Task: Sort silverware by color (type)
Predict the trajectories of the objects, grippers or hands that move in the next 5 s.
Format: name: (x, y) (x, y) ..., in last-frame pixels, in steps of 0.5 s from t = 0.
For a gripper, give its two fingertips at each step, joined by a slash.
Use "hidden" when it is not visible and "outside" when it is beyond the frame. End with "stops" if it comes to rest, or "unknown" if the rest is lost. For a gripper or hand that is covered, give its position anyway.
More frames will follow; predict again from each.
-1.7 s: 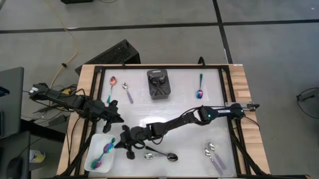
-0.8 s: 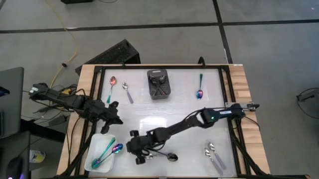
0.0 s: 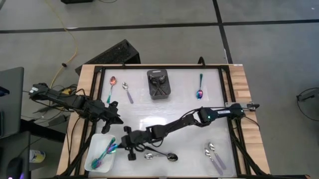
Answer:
iridescent spoon with copper bowl: (111, 88) (111, 88) (111, 88) (111, 88) (111, 88) (111, 88) (111, 88) (111, 88) (112, 89) (118, 91) (126, 103)
robot's left gripper: (124, 123)/(124, 123) (124, 123)/(124, 123) (123, 123)/(123, 123) (125, 115)/(125, 115) (137, 101)/(137, 101) (121, 82)/(121, 82) (111, 86)/(115, 87) (112, 87)/(116, 89) (113, 90)/(113, 90) (119, 86)/(119, 86) (130, 99)/(130, 99)
robot's right gripper: (117, 147)/(117, 147) (112, 134)/(112, 134) (144, 129)/(144, 129) (173, 115)/(173, 115) (171, 111)/(171, 111) (172, 119)/(172, 118) (176, 124)/(176, 124) (174, 116)/(174, 116) stops

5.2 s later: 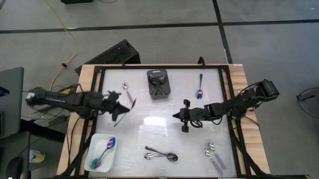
iridescent spoon with copper bowl: (127, 111) (122, 133) (111, 148) (109, 149) (107, 150) stops
robot's left gripper: (130, 109)/(130, 109) (126, 131)/(126, 131) (116, 148)/(116, 148) (108, 148)/(108, 148) (105, 146)/(105, 146) (103, 146)/(104, 147) (104, 143)/(104, 145) (123, 124)/(123, 126) (148, 136)/(147, 138) (162, 143)/(160, 150) (160, 147)/(157, 153)
robot's right gripper: (173, 117)/(173, 116) (172, 119)/(172, 118) (171, 122)/(171, 122) (171, 123)/(171, 122) (171, 123)/(171, 122) (171, 123)/(171, 122) (171, 123)/(171, 123) (170, 123)/(171, 123) (171, 125)/(171, 124) (173, 128)/(173, 127) (173, 128)/(173, 127)

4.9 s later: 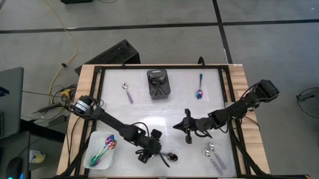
black spoon: (164, 154) (164, 154) (164, 154) (163, 149) (160, 136) (155, 119) (154, 86) (158, 77) (158, 81) (158, 82) (158, 84)
robot's left gripper: (160, 147)/(157, 153) (161, 148)/(158, 154) (161, 148)/(158, 154) (159, 149)/(158, 153) (162, 142)/(162, 142) (153, 121)/(153, 121) (154, 92)/(154, 92) (158, 79)/(159, 79) (161, 81)/(161, 81) (158, 82)/(159, 82) (157, 79)/(159, 80)

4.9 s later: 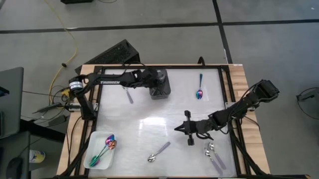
silver spoon with lavender handle: (128, 92) (128, 92) (128, 92) (128, 92) (128, 92) (128, 92) hidden hidden hidden (147, 99) (154, 113)
robot's left gripper: (157, 81)/(159, 82) (140, 76)/(142, 77) (130, 87)/(133, 89) (128, 90)/(133, 91) (127, 89)/(132, 90) (127, 91)/(132, 91) (127, 93)/(131, 93) (128, 94)/(129, 94) (137, 94)/(138, 95) (149, 95)/(150, 96) (155, 112)/(155, 113)
robot's right gripper: (174, 130)/(174, 129) (175, 129)/(175, 129) (174, 129)/(174, 128) (174, 129)/(174, 128) (174, 128)/(174, 128) (174, 128)/(174, 127) (174, 128)/(174, 127) (174, 128)/(174, 127) (173, 128)/(173, 128) (172, 127)/(172, 126) (169, 123)/(169, 122)

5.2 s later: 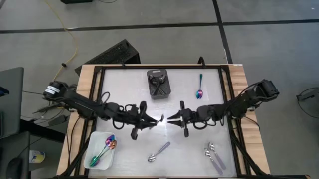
silver spoon with lavender handle: (157, 122) (165, 123) (167, 115) (171, 118) (175, 121) (183, 129) (203, 151) (218, 148) (218, 157) (218, 161) (218, 166)
robot's left gripper: (157, 121)/(157, 122) (165, 123)/(165, 124) (170, 113)/(170, 114) (170, 109)/(170, 110) (170, 110)/(170, 112) (156, 118)/(156, 124) (154, 125)/(153, 130) (153, 125)/(152, 131) (154, 123)/(153, 128) stops
robot's right gripper: (168, 122)/(167, 119) (167, 130)/(164, 117) (165, 127)/(162, 114) (163, 120)/(163, 112) (163, 118)/(163, 116) (179, 135)/(179, 133) (203, 164)/(204, 163) (216, 160)/(218, 159) (217, 169)/(220, 167) (219, 171)/(224, 167) (215, 166)/(219, 163)

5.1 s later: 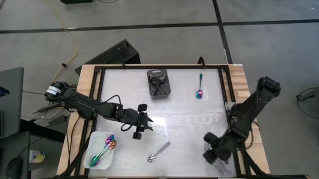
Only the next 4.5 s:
iridescent spoon: (200, 88) (200, 88) (200, 88) (200, 88) (200, 88) (199, 88) (198, 88) (188, 82) (168, 84) (142, 122)
robot's left gripper: (154, 122)/(153, 127) (153, 126)/(152, 131) (152, 127)/(151, 132) (147, 124)/(146, 129) (147, 124)/(146, 129) (149, 124)/(147, 129) (149, 124)/(148, 129) (147, 123)/(145, 128) (138, 122)/(137, 127) (123, 116)/(121, 121)
robot's right gripper: (208, 161)/(211, 158) (187, 123)/(190, 120) (196, 85)/(201, 84) (197, 84)/(204, 83) (197, 86)/(204, 86) (196, 88)/(203, 89) (198, 89)/(199, 89) (189, 83)/(189, 83) (172, 84)/(172, 83) (146, 121)/(146, 120)

